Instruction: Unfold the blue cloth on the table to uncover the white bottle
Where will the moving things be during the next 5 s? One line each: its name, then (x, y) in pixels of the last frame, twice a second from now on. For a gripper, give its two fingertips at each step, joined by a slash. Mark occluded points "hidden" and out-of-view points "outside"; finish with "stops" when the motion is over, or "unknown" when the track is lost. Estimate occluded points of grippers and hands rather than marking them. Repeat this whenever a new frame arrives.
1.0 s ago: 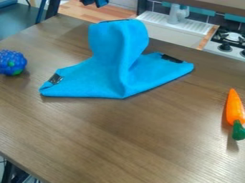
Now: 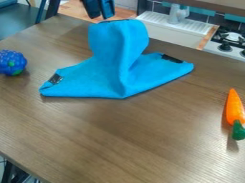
blue cloth: (116, 66) (116, 66) (116, 66) (117, 66) (117, 65) (117, 66) (117, 67) (116, 68) (119, 76) (123, 84) (128, 91)
white bottle: hidden hidden hidden hidden hidden hidden hidden hidden hidden (135, 77) (138, 82)
black robot gripper: (95, 18)/(109, 18) (100, 19)/(113, 19) (105, 21)/(117, 20) (110, 21)/(118, 20) (114, 20)/(118, 20) (116, 23)/(121, 23) (119, 26)/(124, 26) (122, 32)/(127, 31) (137, 61)/(142, 60) (153, 99)/(159, 99) (157, 100)/(164, 99)

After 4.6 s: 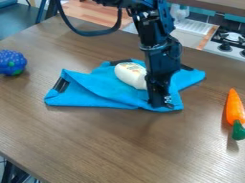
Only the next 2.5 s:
blue cloth: (124, 86) (129, 92) (132, 100) (132, 108) (132, 117) (132, 124)
white bottle: (135, 77) (139, 83) (142, 88) (143, 91) (144, 93) (145, 94)
black robot gripper: (156, 107)/(163, 106) (157, 98)/(164, 97) (161, 101)/(168, 100) (168, 123)/(175, 123) (174, 144)/(183, 145) (180, 162)/(189, 163)

